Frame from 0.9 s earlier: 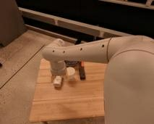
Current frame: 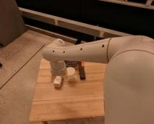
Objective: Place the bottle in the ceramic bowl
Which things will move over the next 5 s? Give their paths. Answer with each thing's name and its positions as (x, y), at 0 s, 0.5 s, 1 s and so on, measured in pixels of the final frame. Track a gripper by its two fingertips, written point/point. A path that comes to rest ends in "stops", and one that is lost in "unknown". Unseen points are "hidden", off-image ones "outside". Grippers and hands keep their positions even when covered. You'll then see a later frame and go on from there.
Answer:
robot's right gripper: (53, 81)/(68, 80) (53, 81)/(68, 80) (53, 81)/(68, 80) (53, 81)/(68, 80) (54, 78)/(68, 76) (53, 80)/(67, 77) (52, 81)/(65, 78) (52, 83)/(64, 79) (50, 83)/(62, 79) (55, 83)/(61, 81) (57, 79)/(58, 78)

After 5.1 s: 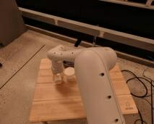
small white bottle: (58, 78) (61, 70) (67, 64) (68, 63) (69, 60) (70, 57) (71, 55) (72, 55) (73, 59) stops
robot's right gripper: (57, 78)/(58, 77) (60, 71)/(61, 70) (69, 64)/(69, 63) (69, 64)/(70, 63) (69, 58)/(70, 58) (71, 54)/(72, 54) (70, 54)/(71, 53) (72, 56)/(73, 56) (72, 59)/(73, 59) (69, 60)/(76, 58) (66, 61)/(78, 57)

